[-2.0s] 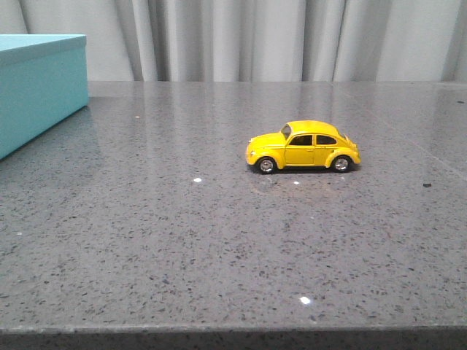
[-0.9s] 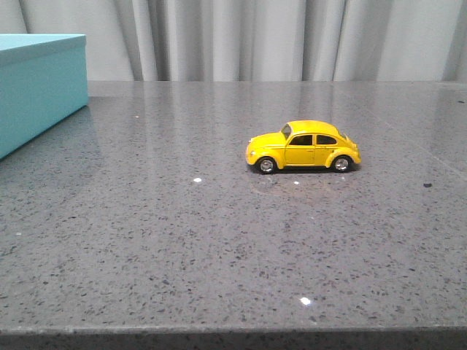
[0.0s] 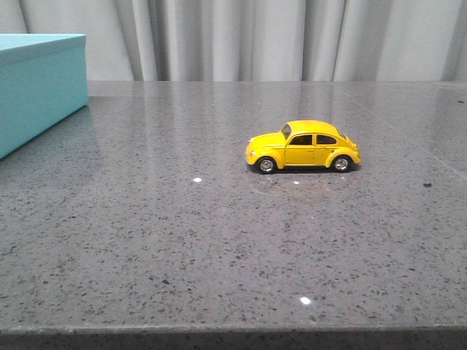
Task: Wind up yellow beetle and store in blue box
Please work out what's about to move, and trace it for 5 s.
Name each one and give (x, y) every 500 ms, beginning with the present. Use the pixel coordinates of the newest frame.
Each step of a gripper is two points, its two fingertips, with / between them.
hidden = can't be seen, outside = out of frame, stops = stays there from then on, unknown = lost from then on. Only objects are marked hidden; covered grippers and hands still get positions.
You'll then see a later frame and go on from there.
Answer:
yellow toy beetle car: (304, 147) (304, 147) (304, 147) (304, 147) (304, 147) (304, 147) (304, 147) (306, 147) (315, 146) (325, 144) (241, 143)
robot's right gripper: outside outside outside outside (349, 46)/(399, 57) (279, 81)/(327, 91) (275, 119)/(323, 126) (292, 123)/(342, 126) (337, 117)/(386, 109) (348, 92)/(400, 86) outside

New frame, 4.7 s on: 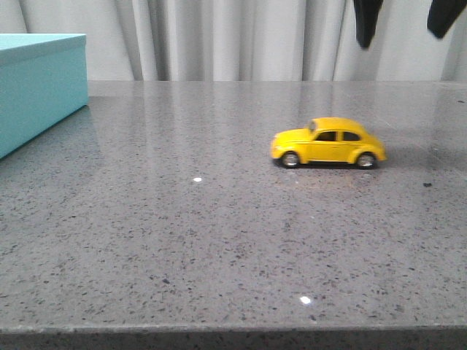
yellow toy beetle car: (328, 144) (182, 142) (64, 141) (62, 141) (62, 141) (62, 141) (67, 126) (82, 73) hidden hidden hidden
robot's left gripper: outside outside outside outside (65, 65)/(61, 84) (74, 101)/(69, 119) (75, 105)/(70, 120) (89, 39)/(88, 52) outside outside outside
robot's right gripper: (355, 29)/(413, 26) outside outside outside outside outside outside outside outside outside outside

